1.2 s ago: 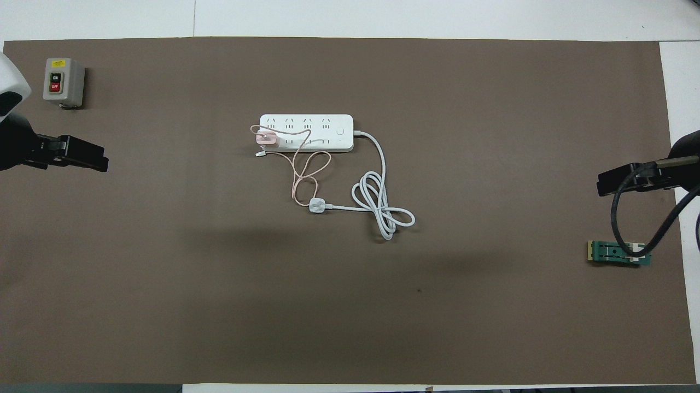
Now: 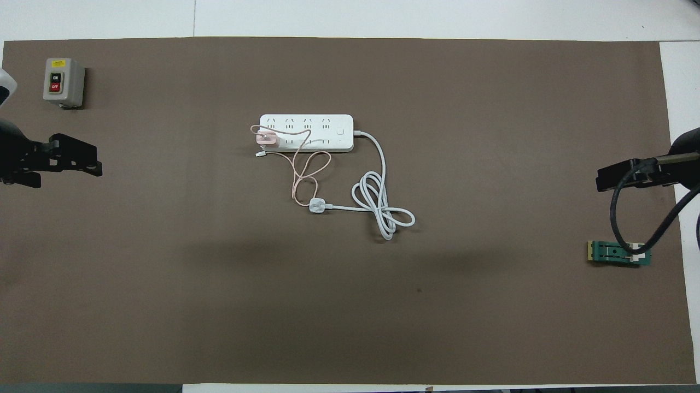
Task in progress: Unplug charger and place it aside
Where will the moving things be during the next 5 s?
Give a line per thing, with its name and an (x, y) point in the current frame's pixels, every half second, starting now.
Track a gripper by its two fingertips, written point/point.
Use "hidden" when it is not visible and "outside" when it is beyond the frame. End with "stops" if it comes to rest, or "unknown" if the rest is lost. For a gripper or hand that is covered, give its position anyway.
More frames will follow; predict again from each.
pink charger with cable: (266, 138) (266, 138) (266, 138) (266, 138) (266, 138) (266, 138) (266, 138) (266, 138) (266, 138) (266, 137) (221, 116)
robot's left gripper: (95, 169)/(37, 180) (172, 135)/(131, 172) (226, 98)/(214, 143) (260, 119)/(255, 158) (263, 124)/(258, 163) (265, 129)/(261, 168) (267, 128)/(265, 164) (269, 133)/(269, 147) (269, 133)/(269, 146) (269, 132)/(268, 145) (220, 110)/(219, 125)
robot's right gripper: (662, 179)/(601, 184) (556, 185)/(506, 164) (443, 181)/(417, 143) (356, 163)/(350, 123) (330, 156)/(328, 120) (328, 147)/(326, 111) stops

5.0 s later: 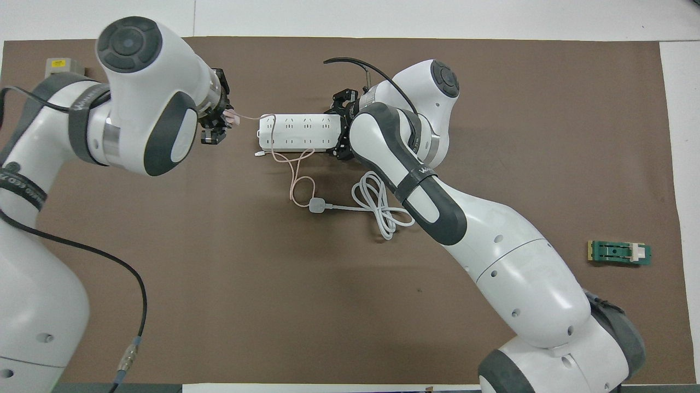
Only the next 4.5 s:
pink charger with cable: (227, 117) (96, 130) (82, 162) (102, 198) (106, 209) stops
robot's left gripper: (226, 110)/(225, 124) (118, 125)/(110, 140) (50, 152)/(39, 165) (76, 156)/(47, 183) (77, 155)/(27, 180) (83, 176)/(25, 192) (79, 177)/(20, 186) stops
robot's right gripper: (329, 150)/(327, 116) (329, 149)/(327, 113) (354, 121)/(354, 80) (442, 114)/(435, 66) (544, 128)/(515, 86) (640, 131)/(589, 109) (697, 160)/(633, 156) (689, 179)/(627, 182) stops

